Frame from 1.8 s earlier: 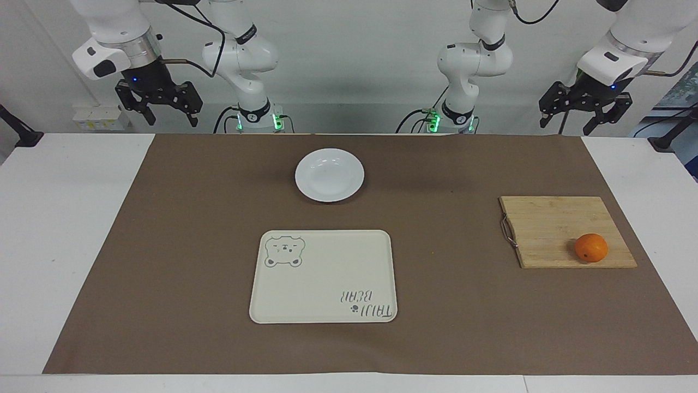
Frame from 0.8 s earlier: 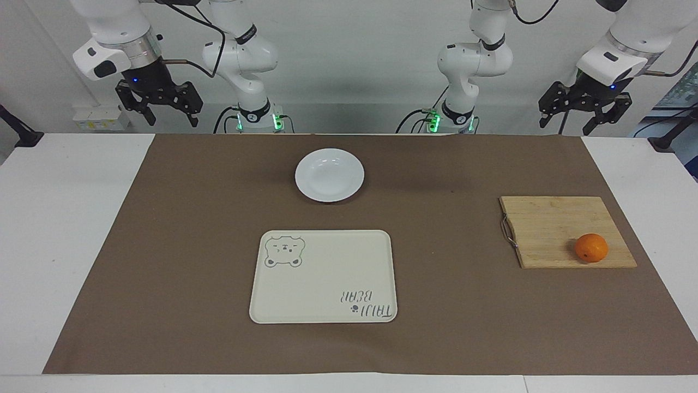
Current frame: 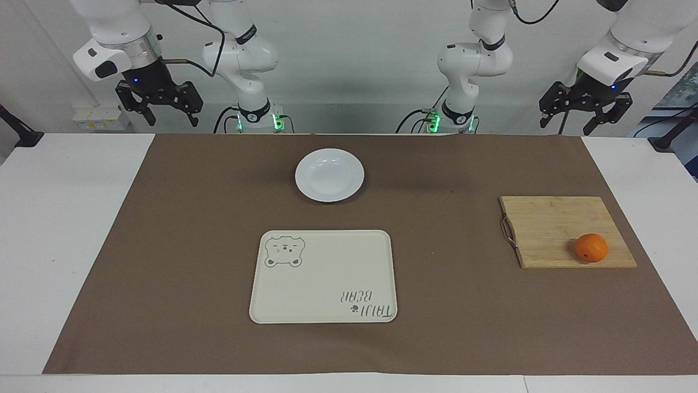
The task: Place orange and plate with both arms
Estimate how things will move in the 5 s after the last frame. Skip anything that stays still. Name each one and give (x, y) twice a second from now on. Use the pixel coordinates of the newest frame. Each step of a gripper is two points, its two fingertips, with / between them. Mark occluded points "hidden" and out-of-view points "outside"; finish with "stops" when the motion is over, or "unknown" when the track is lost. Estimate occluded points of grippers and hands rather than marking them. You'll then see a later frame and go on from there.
robot's left gripper: (546, 125)/(586, 131) (545, 125)/(586, 131) (545, 125)/(586, 131) (545, 125)/(585, 131) (545, 125)/(585, 131) (545, 125)/(585, 131) (548, 127)/(589, 134) (569, 141)/(612, 150) (596, 177)/(640, 192) (598, 208)/(635, 229) (595, 224)/(629, 245)

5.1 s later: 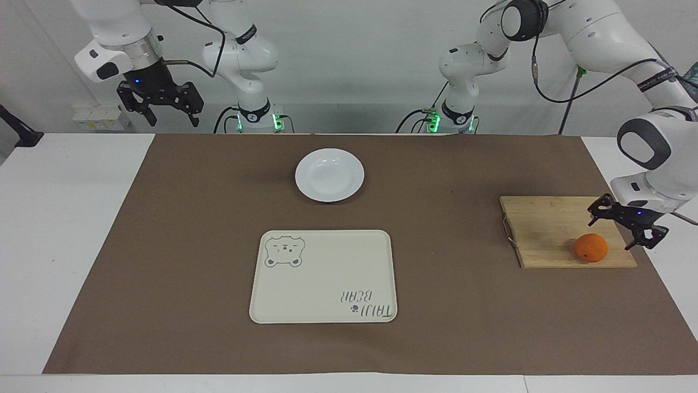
orange: (591, 248) (591, 248) (587, 245) (582, 234) (549, 229) (480, 221) (400, 195) (340, 171) (327, 171) stops
robot's left gripper: (594, 227)/(628, 248) (577, 236)/(608, 255) (575, 241)/(601, 256) (578, 234)/(604, 248) (540, 222)/(566, 236) (467, 222)/(492, 233) (386, 192)/(409, 200) (328, 171)/(349, 178) (315, 170)/(335, 177) (312, 166)/(337, 175) (338, 163)/(366, 171)

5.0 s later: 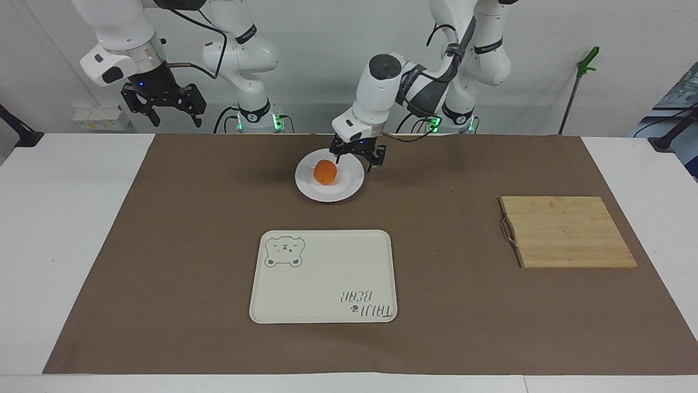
robot's left gripper: (338, 164)/(367, 171) (422, 173)/(455, 182) (504, 163)/(542, 170) (547, 135)/(588, 140) (549, 137)/(589, 141) (539, 132)/(578, 138) stops
robot's right gripper: (159, 123)/(197, 124) (177, 126)/(213, 124) (216, 138)/(247, 128) (246, 157)/(270, 142) (264, 166)/(283, 150) (277, 171)/(294, 156) (284, 177)/(299, 164) (294, 180)/(309, 168) (297, 181)/(312, 170) (305, 180)/(312, 175) (309, 177)/(310, 176)

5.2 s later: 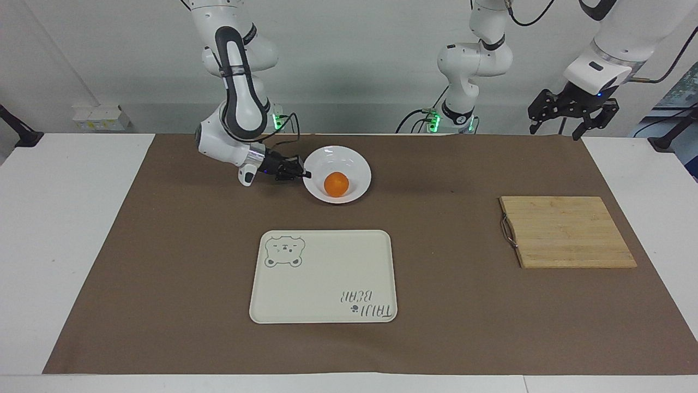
orange: (336, 184) (347, 173) (345, 166) (340, 164) (334, 179) (337, 206) (339, 239) (349, 258) stops
white plate: (337, 175) (338, 178) (335, 178) (330, 177) (320, 194) (316, 218) (317, 250) (328, 267) stops
robot's right gripper: (309, 177)/(310, 176) (309, 180)/(310, 180) (312, 178)/(313, 178) (298, 179)/(298, 178) (287, 193)/(288, 193) (281, 214)/(282, 213) (282, 245)/(283, 245) (295, 262)/(296, 262) stops

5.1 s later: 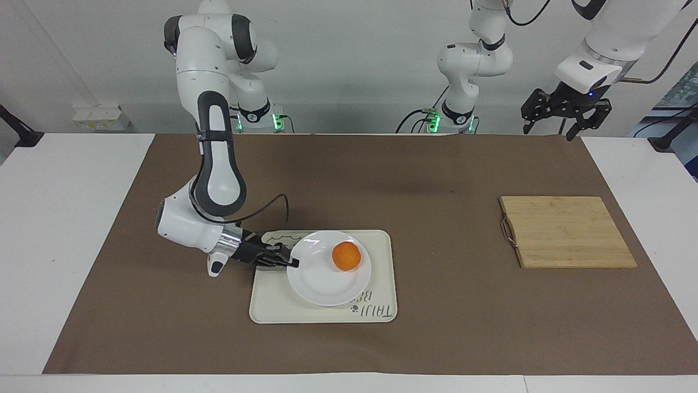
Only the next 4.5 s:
robot's right gripper: (294, 266)/(297, 265) (275, 269)/(293, 262) (252, 267)/(277, 259) (216, 255)/(249, 250) (190, 226)/(227, 224) (161, 180)/(200, 180) (147, 137)/(187, 138) (148, 121)/(188, 121) stops

